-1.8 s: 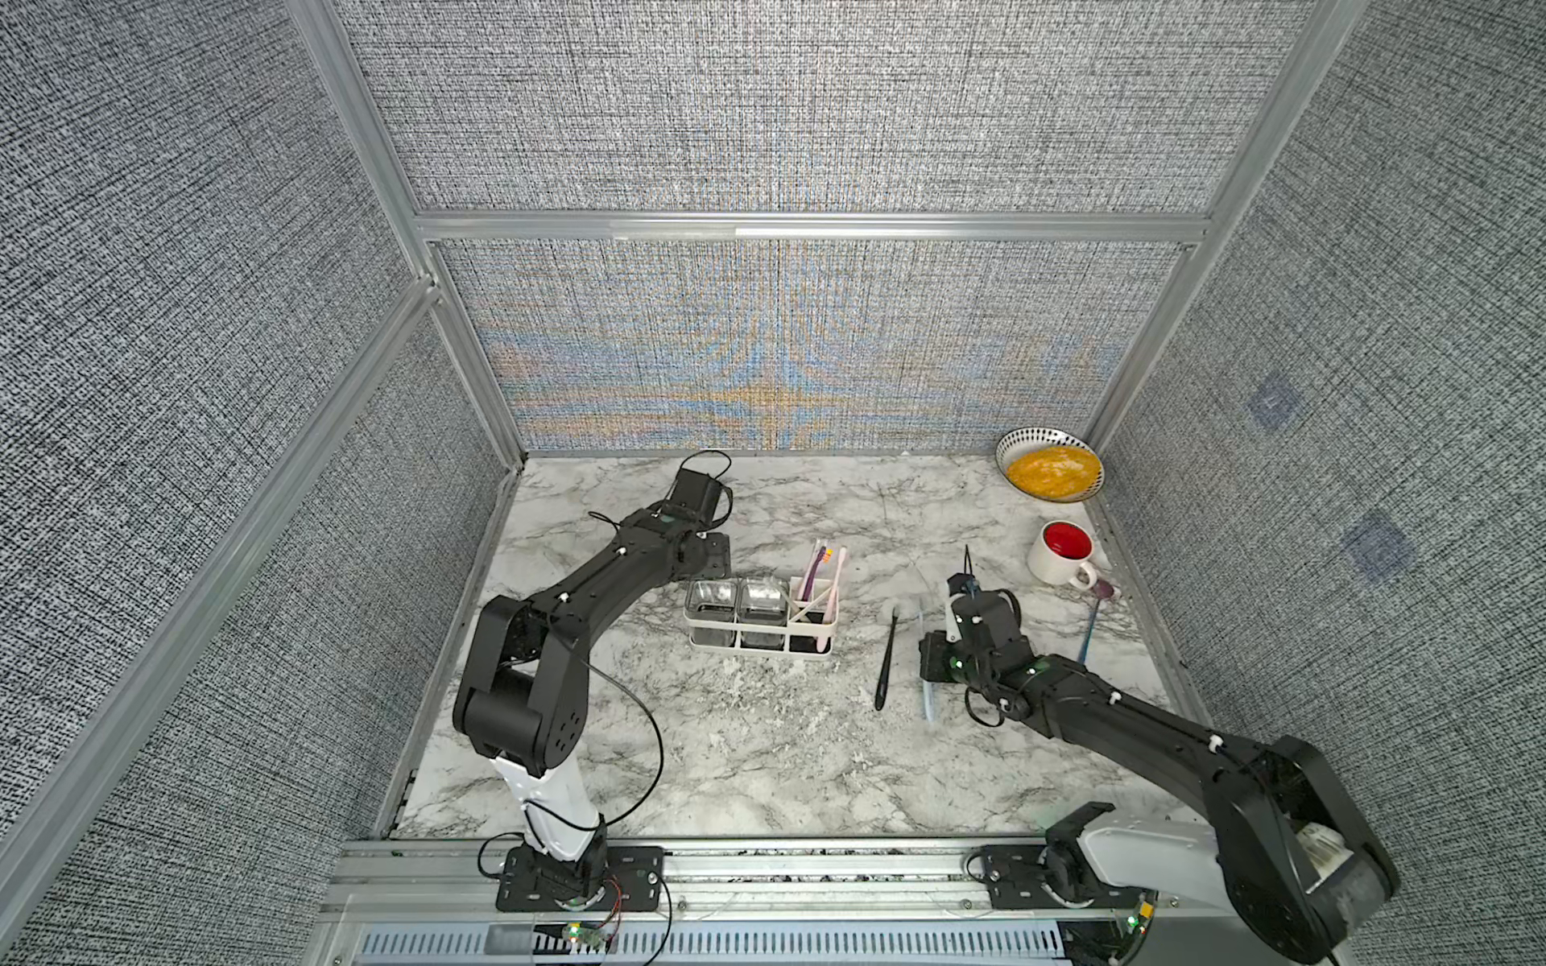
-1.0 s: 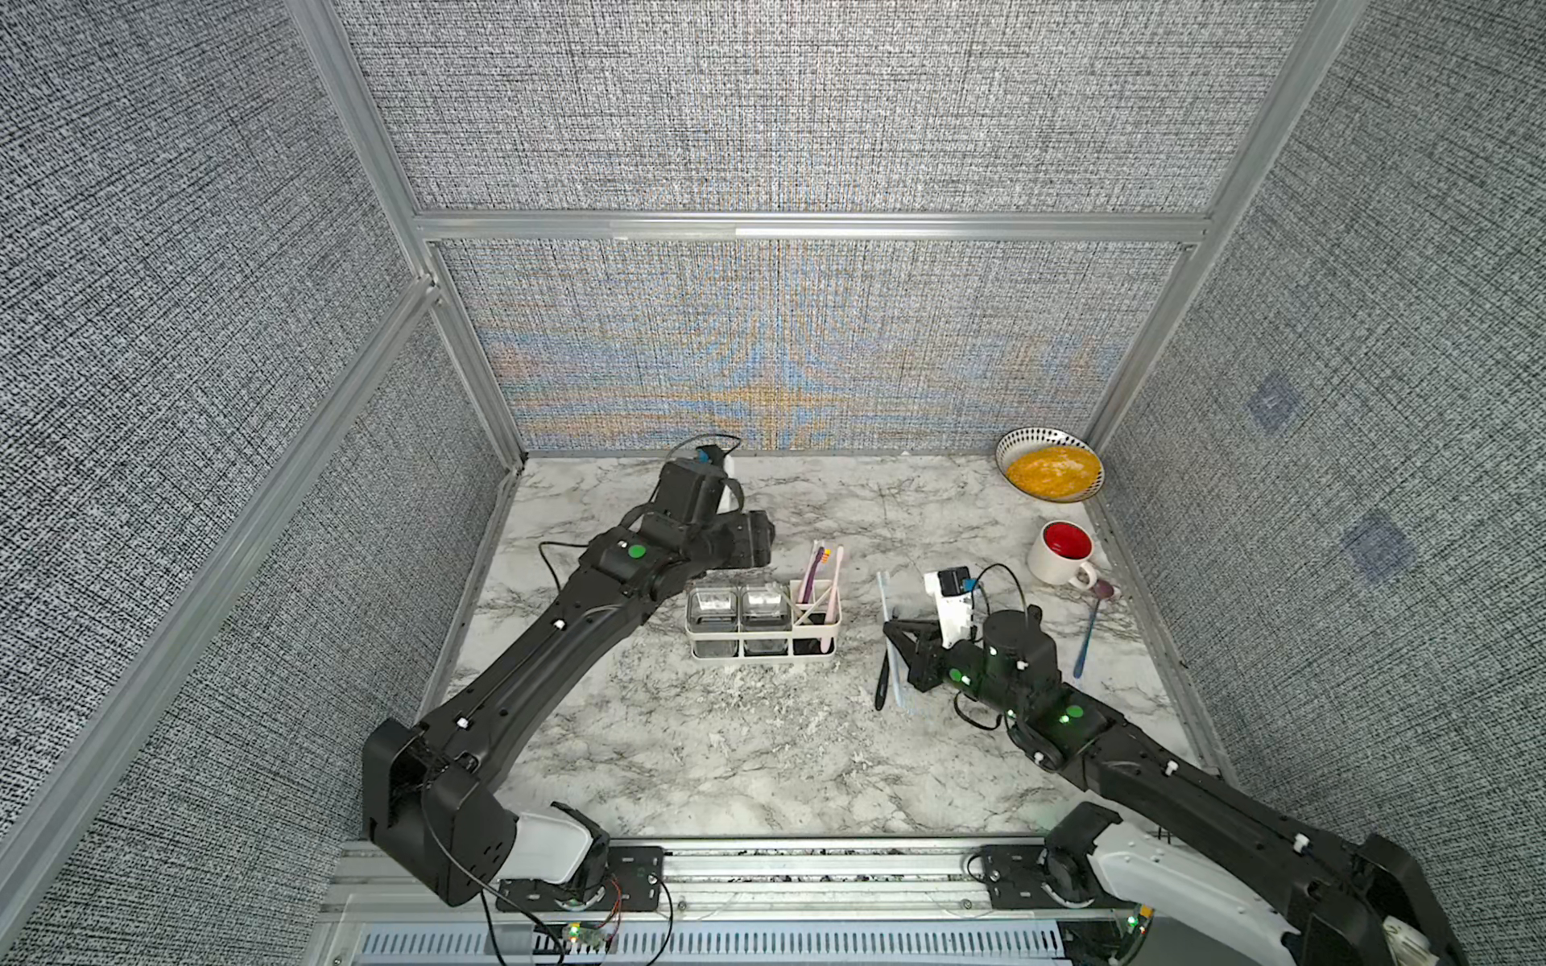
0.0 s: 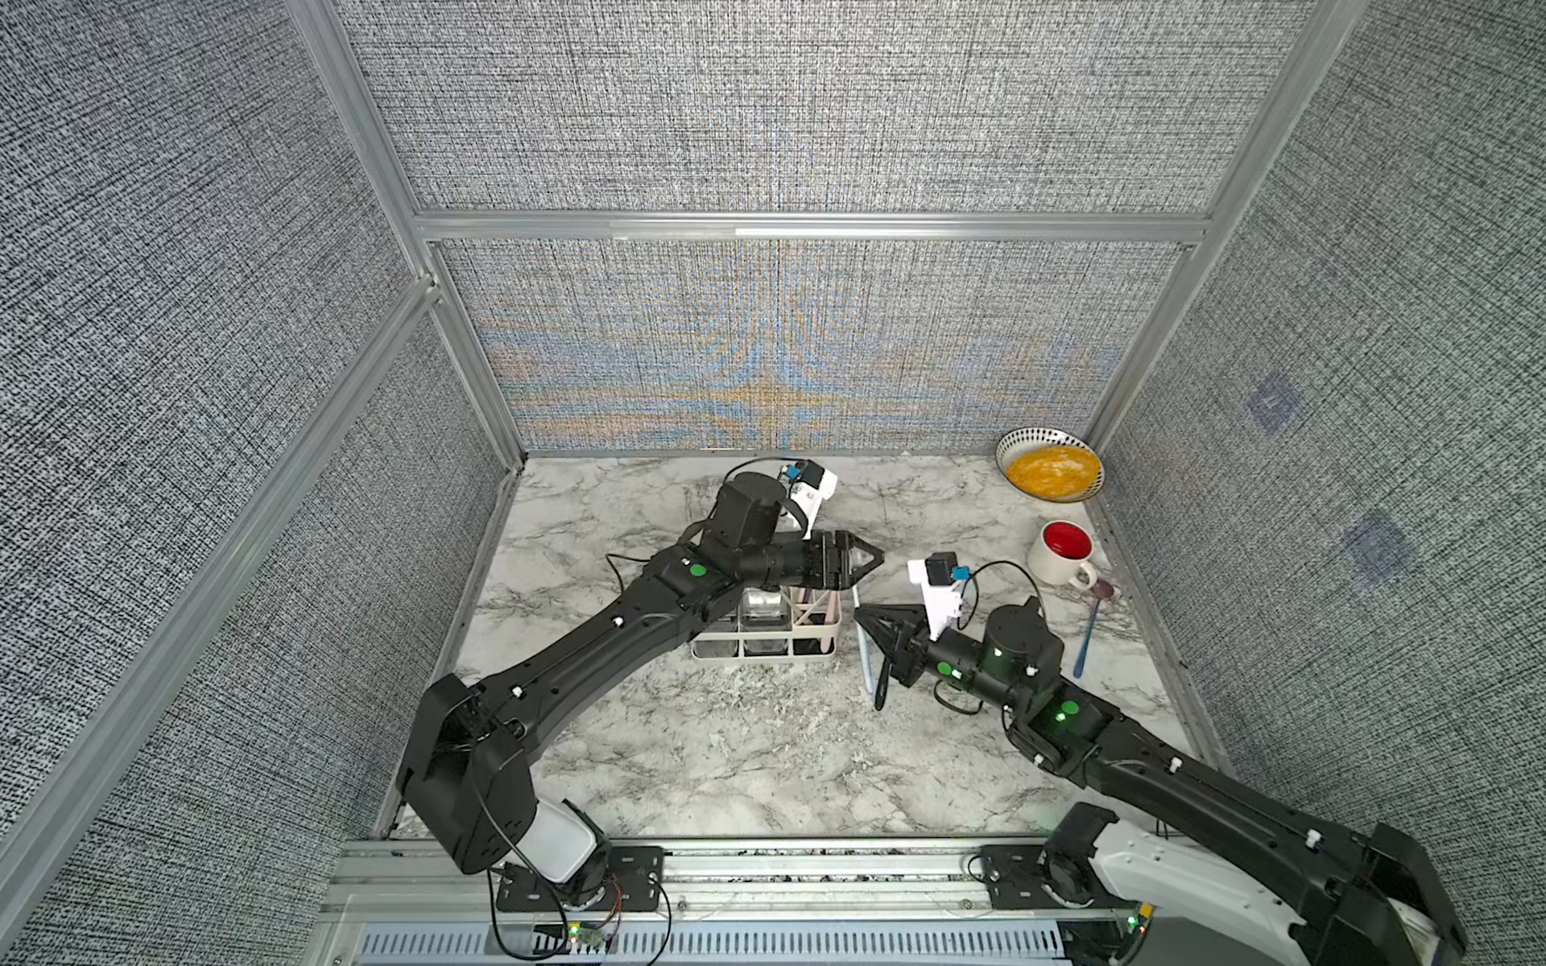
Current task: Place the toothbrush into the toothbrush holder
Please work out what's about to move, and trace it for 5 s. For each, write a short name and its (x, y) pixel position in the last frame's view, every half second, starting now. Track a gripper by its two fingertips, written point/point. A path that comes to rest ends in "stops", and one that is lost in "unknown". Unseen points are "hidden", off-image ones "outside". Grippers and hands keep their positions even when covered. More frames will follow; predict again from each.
light blue toothbrush: (862, 628) (862, 626) (865, 623) (864, 619) (846, 609) (815, 588) (806, 570) (813, 570) (814, 568) (812, 571) (819, 590)
robot's left gripper: (851, 556)/(882, 557) (866, 562)/(880, 563) (871, 563)/(875, 563) (864, 564)/(869, 565) (855, 555)/(860, 556) (816, 535)/(821, 536) (813, 508)/(818, 509) (822, 511)/(827, 512) (825, 509)/(830, 510) (824, 511)/(828, 513) (836, 539)/(841, 541)
robot's right gripper: (855, 612)/(858, 610) (858, 605)/(861, 603) (861, 599)/(864, 597) (862, 598)/(867, 595) (867, 598)/(881, 590) (888, 609)/(904, 601) stops

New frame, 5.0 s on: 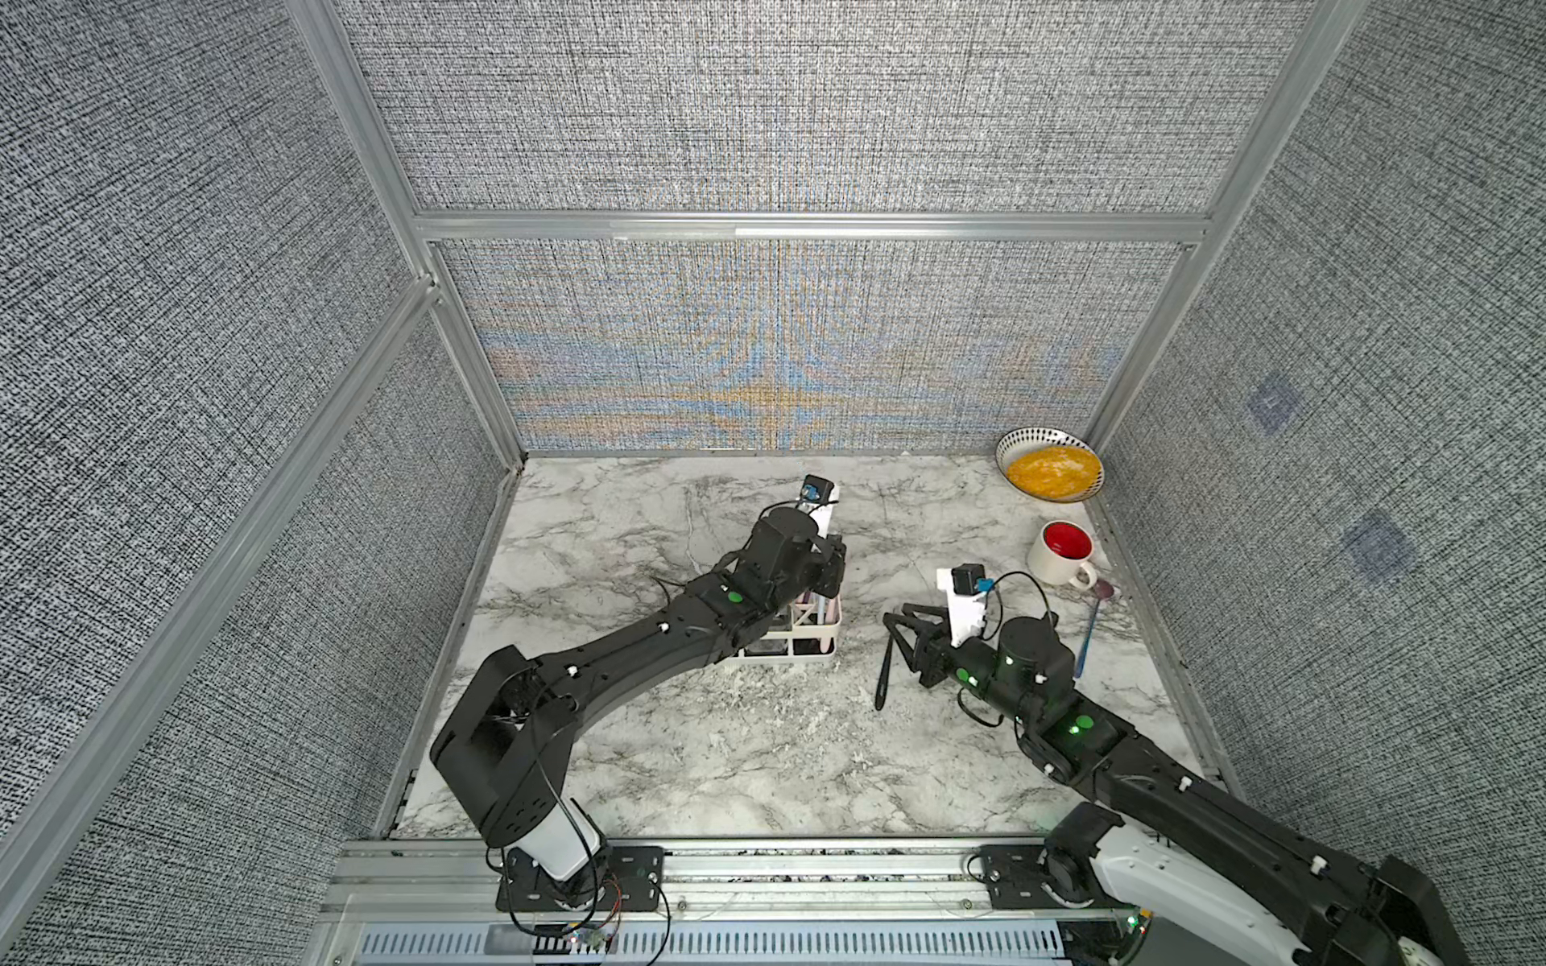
robot's left gripper: (835, 537)/(840, 539) (841, 559)/(846, 561) (832, 566)/(836, 568) (825, 564)/(833, 566) (812, 555)/(842, 563) (800, 548)/(838, 560) (757, 537)/(805, 548) (704, 560)/(757, 570) (702, 561)/(756, 571) (749, 564)/(800, 574) (829, 571)/(880, 580)
robot's right gripper: (885, 616)/(902, 608) (885, 619)/(902, 611) (885, 619)/(903, 611) (884, 620)/(902, 612) (893, 621)/(911, 613) (891, 620)/(912, 613) (874, 629)/(902, 627) (875, 663)/(907, 664) (886, 655)/(895, 655) (908, 653)/(913, 653) (911, 630)/(915, 629)

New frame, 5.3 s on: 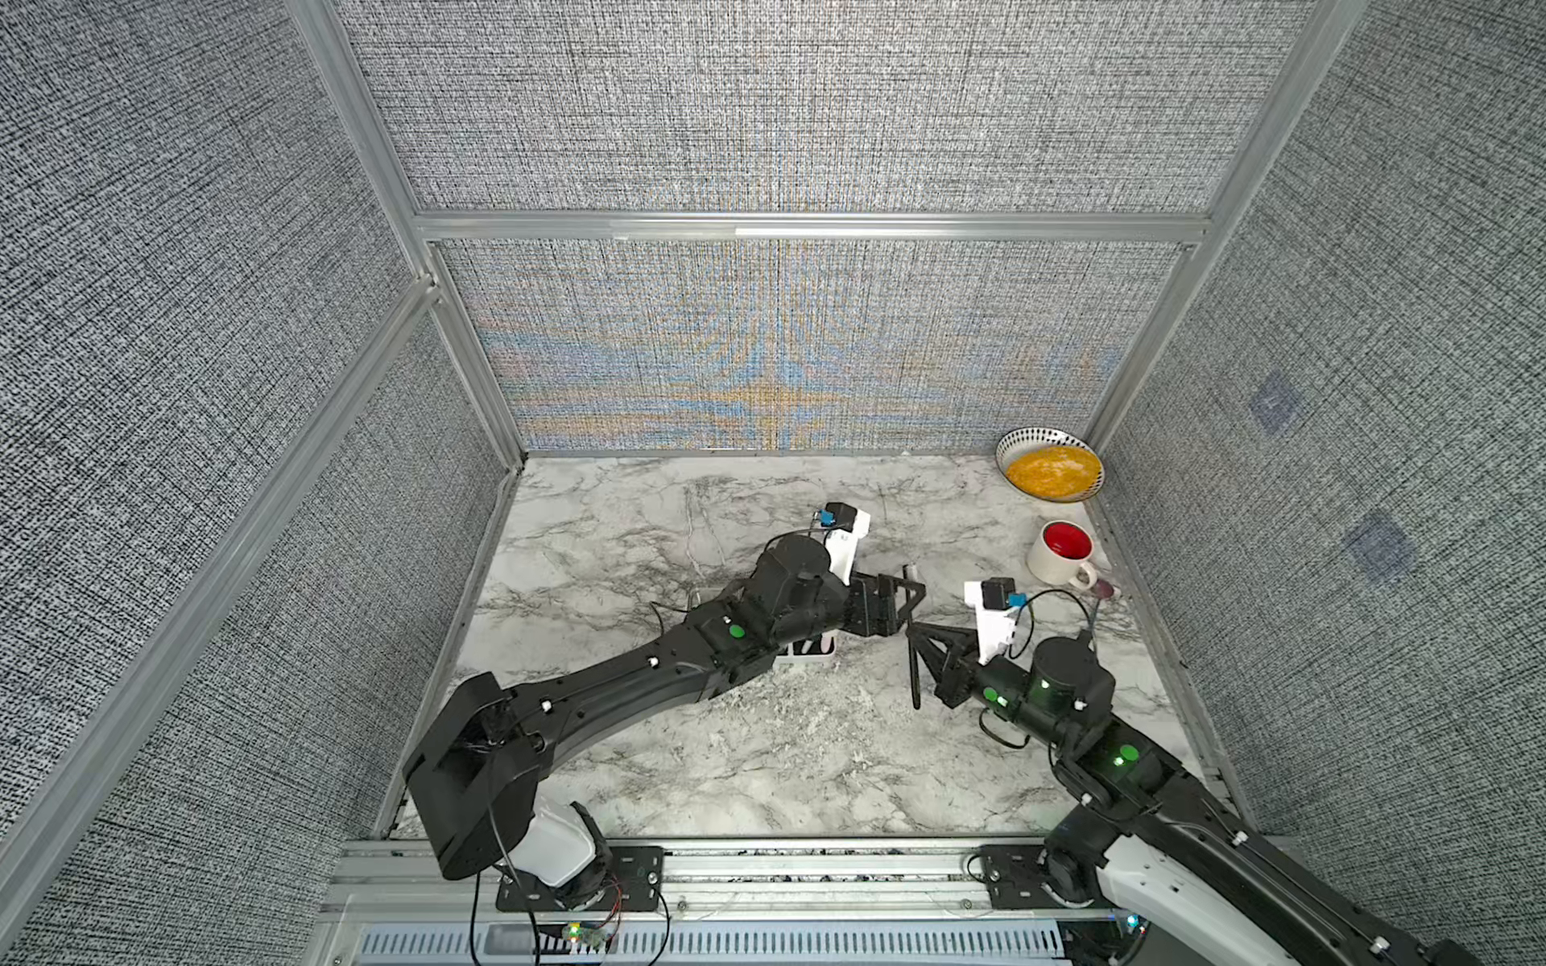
black toothbrush: (911, 638) (907, 638) (904, 636) (894, 628) (875, 614) (840, 595) (828, 585) hidden hidden hidden hidden
robot's left gripper: (880, 583)/(923, 591) (920, 593)/(935, 596) (919, 593)/(923, 595) (913, 589)/(916, 590) (888, 568)/(892, 569) (831, 533)/(835, 534) (830, 520)/(835, 522) (831, 533)/(835, 534) (826, 546)/(830, 547) (826, 555)/(830, 556) (821, 560)/(825, 561)

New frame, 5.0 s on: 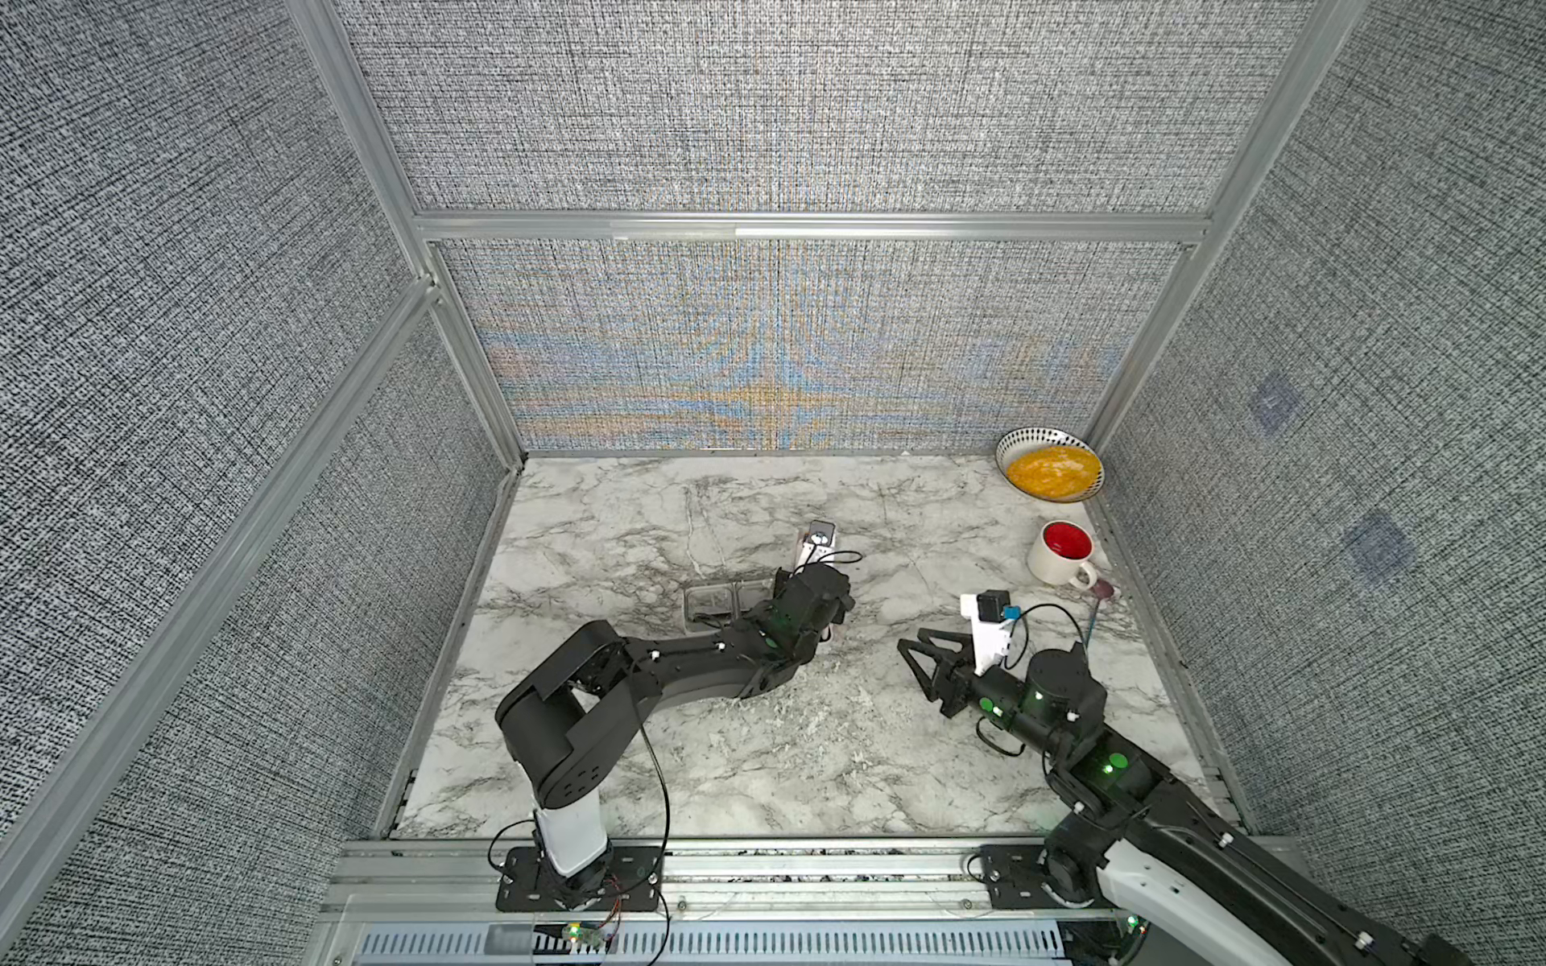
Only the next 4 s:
robot's left gripper: (821, 560)/(825, 561) (813, 558)/(827, 561) (801, 547)/(832, 554) (769, 531)/(815, 540) (670, 543)/(729, 542) (547, 569)/(611, 554) (561, 578)/(626, 575) (570, 586)/(633, 584) (577, 578)/(637, 576)
robot's right gripper: (899, 643)/(917, 634) (898, 644)/(917, 634) (898, 642)/(916, 632) (900, 638)/(923, 628) (924, 594)/(971, 588) (1016, 583)/(1070, 602) (1004, 577)/(1060, 587) (981, 585)/(1039, 584) (981, 583)/(1039, 582)

